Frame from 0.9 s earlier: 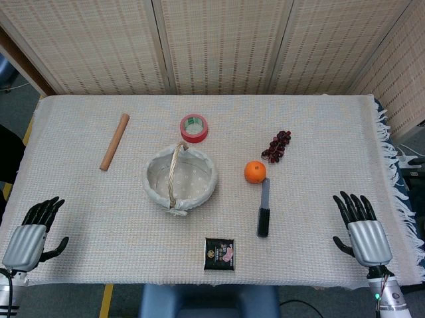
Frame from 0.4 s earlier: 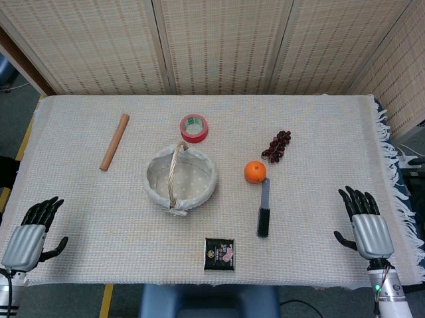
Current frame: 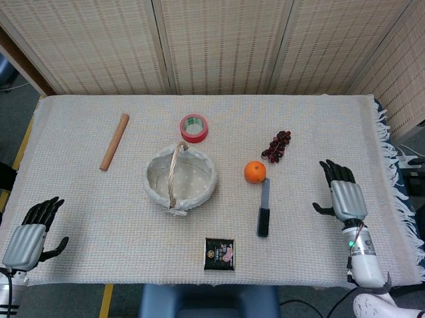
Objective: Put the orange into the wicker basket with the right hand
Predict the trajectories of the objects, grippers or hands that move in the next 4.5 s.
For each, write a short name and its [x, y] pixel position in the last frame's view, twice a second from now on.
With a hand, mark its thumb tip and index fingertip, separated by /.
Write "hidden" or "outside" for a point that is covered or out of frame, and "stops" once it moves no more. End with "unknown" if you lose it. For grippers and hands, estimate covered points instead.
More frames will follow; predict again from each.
orange: [255, 172] [255, 172] [255, 172] [251, 173] [244, 172] [223, 170] [210, 174] [199, 176] [195, 177] [196, 177]
right hand: [313, 203]/[320, 162] [270, 193]/[274, 157] [253, 189]/[255, 153] [243, 186]/[245, 153] [234, 182]/[236, 153] [214, 181]/[213, 153] [201, 186]/[199, 162] [192, 188]/[189, 157] [195, 188]/[192, 147] [248, 198]/[243, 155]

